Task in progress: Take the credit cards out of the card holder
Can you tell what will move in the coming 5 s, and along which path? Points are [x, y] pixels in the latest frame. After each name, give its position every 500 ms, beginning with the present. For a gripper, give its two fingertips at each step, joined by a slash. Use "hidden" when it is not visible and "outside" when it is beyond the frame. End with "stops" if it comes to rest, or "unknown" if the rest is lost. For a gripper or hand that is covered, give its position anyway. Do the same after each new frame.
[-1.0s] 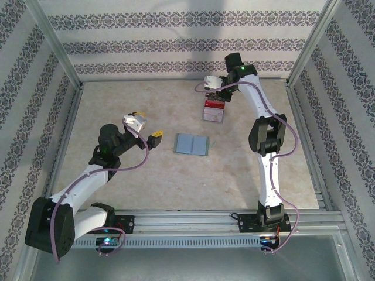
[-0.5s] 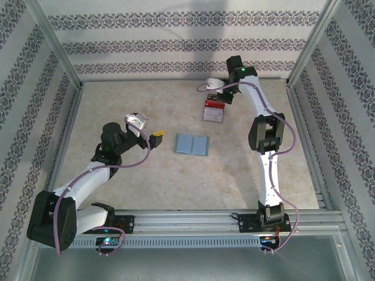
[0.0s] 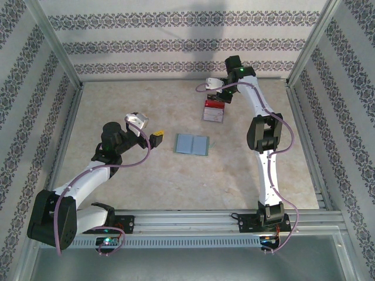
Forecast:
robot's left gripper: [147, 117]/[163, 130] [147, 117]/[163, 131] [147, 117]/[163, 131] [147, 117]/[163, 131] [147, 117]/[163, 130] [144, 115]/[161, 126] [139, 122]/[155, 123] [151, 133]/[161, 130] [159, 139]/[168, 135] [155, 138]/[165, 135] [129, 128]/[145, 126]
robot's right gripper: [219, 97]/[219, 97] [221, 97]/[221, 97] [220, 96]/[220, 96] [219, 96]/[219, 96] [219, 97]/[220, 93] [218, 93]/[222, 86] [220, 96]/[232, 92] [215, 125]/[225, 130] [214, 136]/[223, 141] [217, 142]/[226, 148] [243, 132]/[255, 138]

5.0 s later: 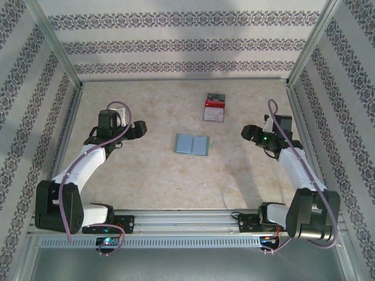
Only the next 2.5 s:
robot's left gripper: [128, 128]/[144, 126] [107, 130]/[128, 129] [106, 128]/[127, 127] [113, 131]/[133, 132] stops
robot's right gripper: [243, 132]/[255, 138] [252, 132]/[272, 136] [242, 128]/[262, 128] stops

